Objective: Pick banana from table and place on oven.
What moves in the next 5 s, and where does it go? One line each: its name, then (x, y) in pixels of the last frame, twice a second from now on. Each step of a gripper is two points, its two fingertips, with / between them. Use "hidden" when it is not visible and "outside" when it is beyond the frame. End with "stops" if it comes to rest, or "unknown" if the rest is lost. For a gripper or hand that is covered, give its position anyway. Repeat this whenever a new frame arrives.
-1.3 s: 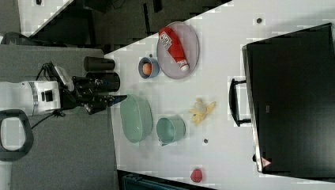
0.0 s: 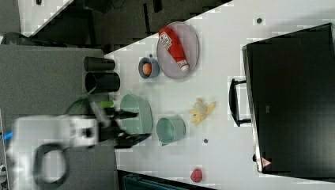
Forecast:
yellow plush peeled banana: (201, 111) (201, 111) (201, 112) (203, 120) (195, 119) (185, 116) (159, 120) (137, 127) (154, 131) (210, 130) (250, 129)
black two-finger gripper: (138, 114)/(151, 135) (163, 106)/(175, 124) (186, 101)/(198, 118) (204, 111)/(214, 123) (201, 110)/(208, 120) (192, 107)/(197, 114) (166, 109)/(171, 114) (146, 114)/(152, 121) (164, 117)/(170, 124) (222, 115)/(228, 122) (259, 117)/(266, 123)

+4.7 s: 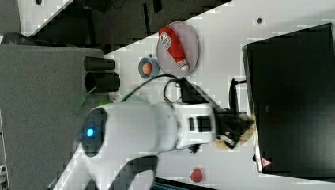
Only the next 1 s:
yellow plush peeled banana: (236, 130) (260, 128) (264, 128)
black two-finger gripper: (247, 115)/(254, 121) (266, 118)/(275, 124) (248, 105)/(267, 120)

